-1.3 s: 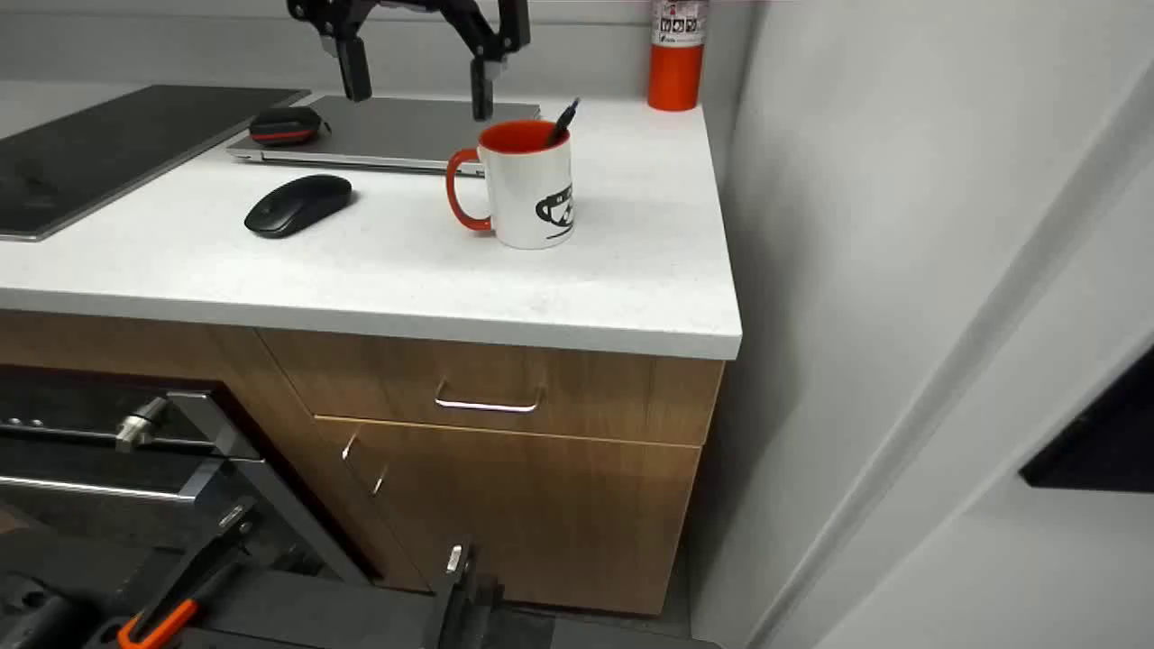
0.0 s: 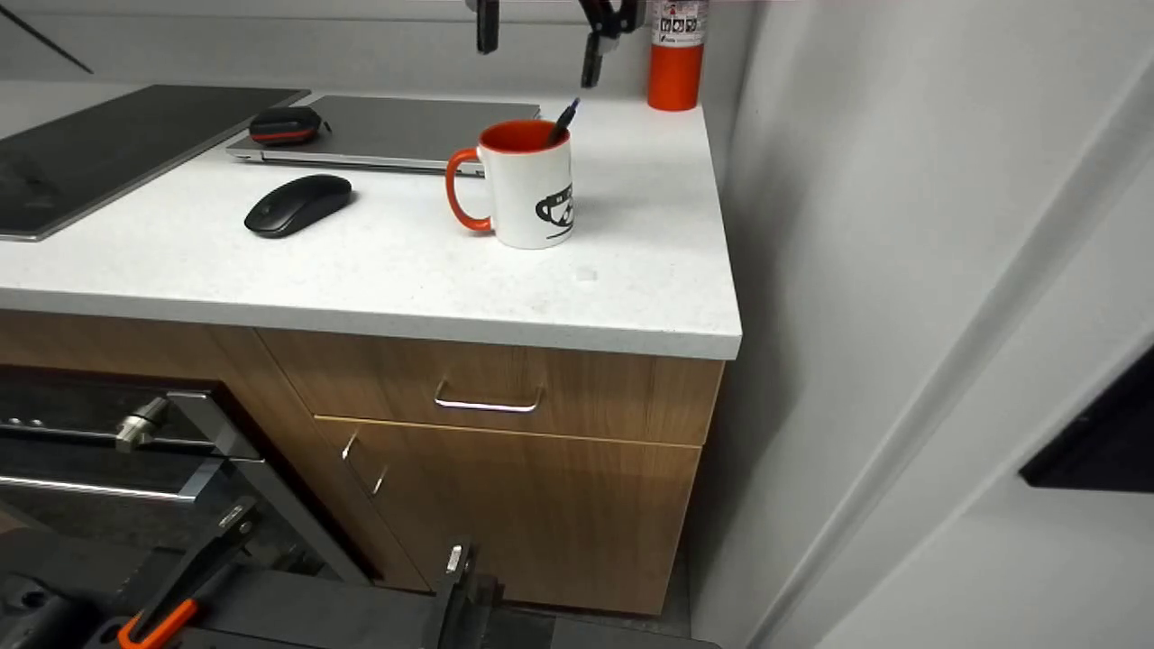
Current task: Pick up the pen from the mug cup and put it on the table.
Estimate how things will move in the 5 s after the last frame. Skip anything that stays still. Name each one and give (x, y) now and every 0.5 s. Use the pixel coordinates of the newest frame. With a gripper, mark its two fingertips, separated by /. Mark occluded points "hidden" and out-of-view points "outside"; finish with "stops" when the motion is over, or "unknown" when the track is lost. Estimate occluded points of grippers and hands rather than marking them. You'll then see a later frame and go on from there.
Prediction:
black pen: (543, 160) (543, 160) (543, 160) (543, 160) (543, 160) (544, 157) (545, 96) (458, 40) (366, 126) (410, 204) (429, 219)
black robot gripper: (487, 52)/(588, 87) (500, 68)/(597, 104) (514, 83)/(606, 122) (529, 88)/(601, 124) (554, 110)/(577, 123) (560, 110)/(575, 118) (563, 32)/(579, 40) outside (371, 69)/(388, 74) (424, 163)/(437, 167) (422, 153)/(466, 160)

